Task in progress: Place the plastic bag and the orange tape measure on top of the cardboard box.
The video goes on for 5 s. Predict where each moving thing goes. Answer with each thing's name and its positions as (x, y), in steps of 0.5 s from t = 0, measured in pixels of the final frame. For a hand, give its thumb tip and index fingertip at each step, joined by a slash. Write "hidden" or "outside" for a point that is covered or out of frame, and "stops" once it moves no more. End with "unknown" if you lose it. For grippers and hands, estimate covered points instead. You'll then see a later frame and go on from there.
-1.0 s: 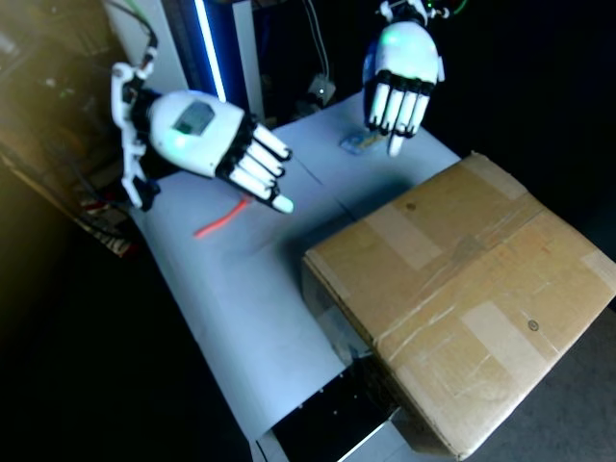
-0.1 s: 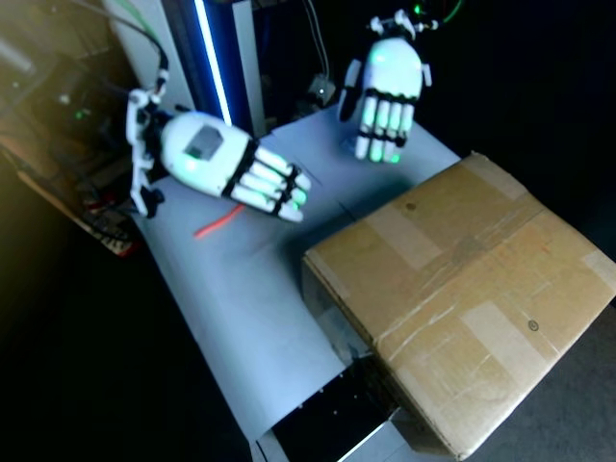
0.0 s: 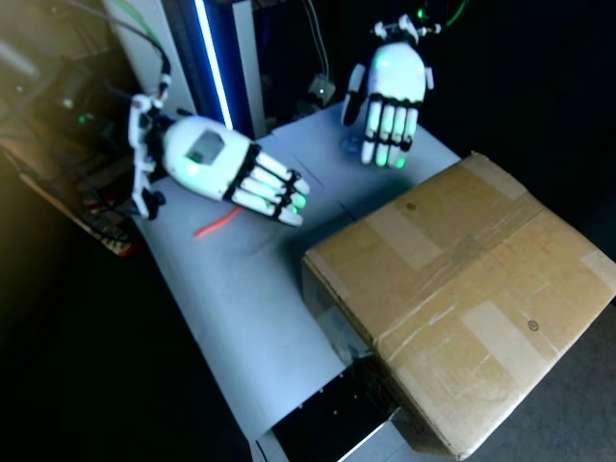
orange tape measure: (253, 189) (253, 189) (257, 188) (258, 204) (253, 201) (253, 196) (268, 172) (288, 151) (326, 117) (421, 172) (461, 248)
small plastic bag: (367, 141) (367, 141) (369, 143) (373, 142) (380, 141) (386, 139) (407, 104) (447, 69) (489, 44) (556, 89) (566, 170)
large white paper sheet: (258, 279) (258, 279) (261, 279) (259, 277) (246, 274) stops
left robot hand: (259, 167)/(306, 190) (262, 176)/(304, 207) (261, 183)/(300, 219) (258, 191)/(292, 208) (254, 188)/(287, 204) (255, 180)/(288, 195) (273, 154)/(311, 166) (298, 126)/(345, 138) (322, 119)/(398, 97) (404, 178)/(507, 156) (450, 222)/(553, 255)
right robot hand: (346, 123)/(366, 162) (344, 128)/(366, 168) (349, 138)/(365, 174) (364, 141)/(373, 159) (372, 145)/(380, 161) (376, 143)/(384, 161) (396, 104)/(401, 119) (431, 64)/(442, 82) (466, 37)/(483, 54) (532, 82)/(539, 101) (534, 161)/(552, 179)

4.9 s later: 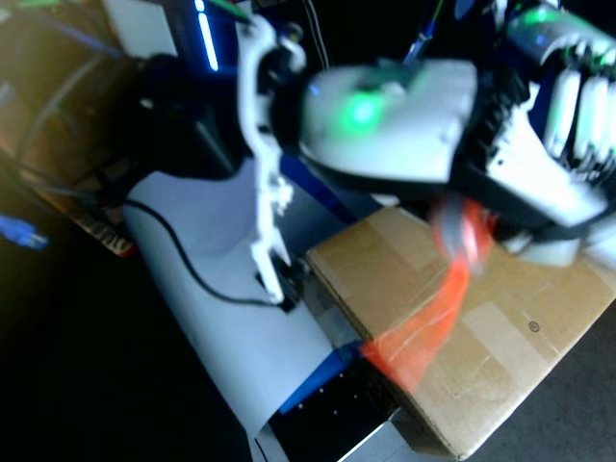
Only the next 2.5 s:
orange tape measure: (461, 241) (462, 279) (449, 287) (439, 287) (434, 277) (429, 266)
small plastic bag: (568, 164) (558, 195) (546, 209) (533, 221) (519, 231) (504, 241)
left robot hand: (448, 217)/(558, 252) (462, 245)/(534, 265) (453, 254)/(513, 271) (450, 245)/(510, 261) (455, 208)/(533, 228) (461, 171)/(556, 194)
right robot hand: (534, 154)/(552, 172) (532, 188)/(552, 207) (508, 195)/(537, 223) (489, 190)/(534, 225) (478, 167)/(547, 208) (466, 144)/(560, 191)

